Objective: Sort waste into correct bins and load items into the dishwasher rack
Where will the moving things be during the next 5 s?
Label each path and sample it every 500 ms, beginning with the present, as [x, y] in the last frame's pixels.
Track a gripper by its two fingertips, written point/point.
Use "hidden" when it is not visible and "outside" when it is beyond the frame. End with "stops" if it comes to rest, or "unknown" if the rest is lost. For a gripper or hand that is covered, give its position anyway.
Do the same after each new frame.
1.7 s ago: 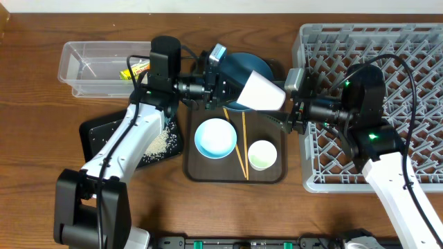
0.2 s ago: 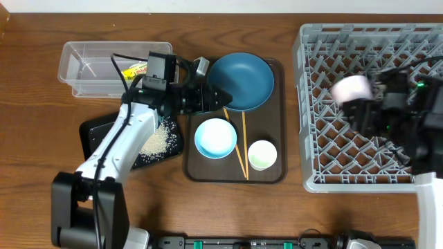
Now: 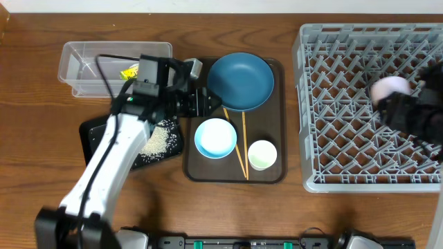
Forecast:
pink cup: [390, 92] [414, 118] [438, 143] [441, 147] [438, 147] [438, 147] hidden hidden hidden hidden hidden
pale green cup: [262, 155] [262, 155] [262, 155] [262, 155] [262, 155] [262, 155] [262, 155] [261, 156] [260, 155] [240, 92] [238, 73]
robot's left gripper: [211, 99]/[225, 101] [200, 99]/[216, 102] [199, 100]/[215, 103] [199, 101]/[215, 104] [199, 102]/[215, 104] [212, 108]/[228, 112] [246, 139]/[261, 146] [257, 156]/[265, 160] [259, 154]/[260, 155] [232, 87]/[232, 87] [231, 76]/[231, 76]
robot's right gripper: [385, 104]/[408, 112] [441, 123]/outside outside [441, 140]/outside outside [410, 79]/[439, 97] [353, 76]/[389, 80] [350, 78]/[389, 81] [350, 77]/[389, 81] [335, 73]/[369, 73] [269, 96]/[281, 88]

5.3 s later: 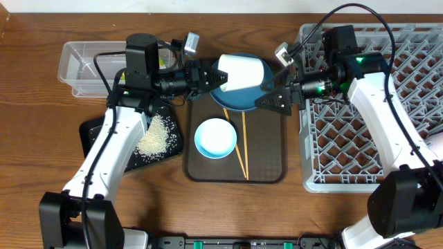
pale green cup: [241, 73] [244, 77] [248, 81] [248, 82] [250, 85] [308, 82] [391, 101] [424, 122] [427, 126] [425, 128] [422, 128]
robot's left gripper: [233, 79]/[233, 79] [236, 86]/[236, 85] [240, 89]/[240, 89] [240, 90]/[240, 90] [231, 96]/[235, 95] [195, 105]/[202, 104] [193, 105]/[200, 104] stops
robot's right gripper: [256, 102]/[261, 87] [251, 96]/[249, 72] [248, 97]/[242, 73] [247, 94]/[243, 75] [245, 92]/[246, 79] [304, 89]/[319, 86] [398, 97]/[421, 106] [423, 117]/outside [435, 113]/outside [424, 120]/outside [412, 116]/[440, 136]

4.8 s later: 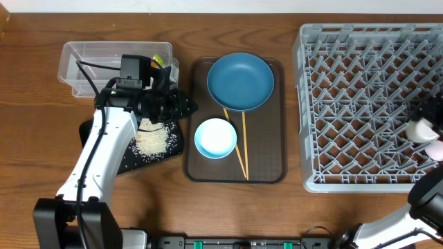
dark blue plate: [240, 82] [240, 82] [240, 82] [240, 82] [240, 82] [237, 88] [240, 86] [295, 39] [362, 27] [429, 26] [439, 28]
robot's left gripper: [192, 106]/[201, 105] [190, 107]/[202, 105] [187, 115]/[203, 114] [182, 119]/[199, 117] stops
robot's right gripper: [416, 118]/[442, 137] [409, 110]/[437, 132] [339, 57]/[372, 63] [255, 76]/[287, 74] [259, 91]/[281, 94] [268, 96]/[269, 96] [269, 93]/[269, 93] [333, 29]/[333, 29] outside outside outside

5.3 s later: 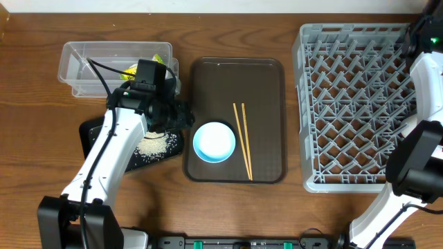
robot's left gripper: [182, 119]/[199, 117] [182, 119]/[199, 117] [182, 119]/[199, 117] [182, 119]/[199, 117] [182, 120]/[198, 118] [178, 120]/[195, 119] [142, 125]/[164, 118] [113, 134]/[137, 122] stops
robot's right gripper: outside outside outside outside [432, 45]/outside [421, 23]/outside [296, 52]/[333, 47] [232, 104]/[251, 97] [223, 131]/[237, 125] [226, 134]/[233, 131] [231, 134]/[231, 134]

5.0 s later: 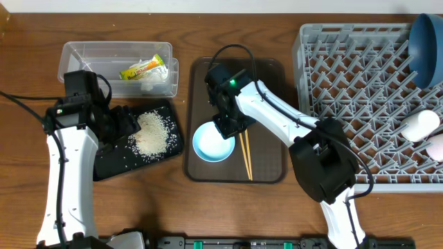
light blue bowl: [213, 142] [237, 102] [271, 59] [400, 33] [396, 42] [386, 51] [371, 62] [363, 70] stops
robot's right gripper: [231, 134]/[231, 134] [248, 111]/[248, 111] [326, 34]/[326, 34] [406, 28]/[406, 28] [407, 40]/[407, 40] [394, 48]/[394, 48] [372, 56]/[373, 56] [339, 68]/[358, 63] [284, 67]/[309, 64] [242, 115]/[264, 110] [240, 129]/[261, 124]

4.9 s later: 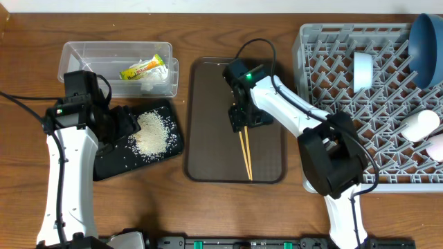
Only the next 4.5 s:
wooden chopstick: [247, 142] [247, 142] [250, 142] [266, 137] [293, 124] [321, 111] [322, 111] [316, 114] hidden hidden
robot's right gripper: [239, 129]/[260, 124] [242, 128]/[263, 124] [247, 135]/[263, 133] [255, 136]/[255, 136] [276, 112]/[276, 112] [324, 101]/[324, 101] [326, 106]/[326, 106] [314, 109]/[314, 109] [310, 109]/[320, 109] [307, 87]/[322, 87]

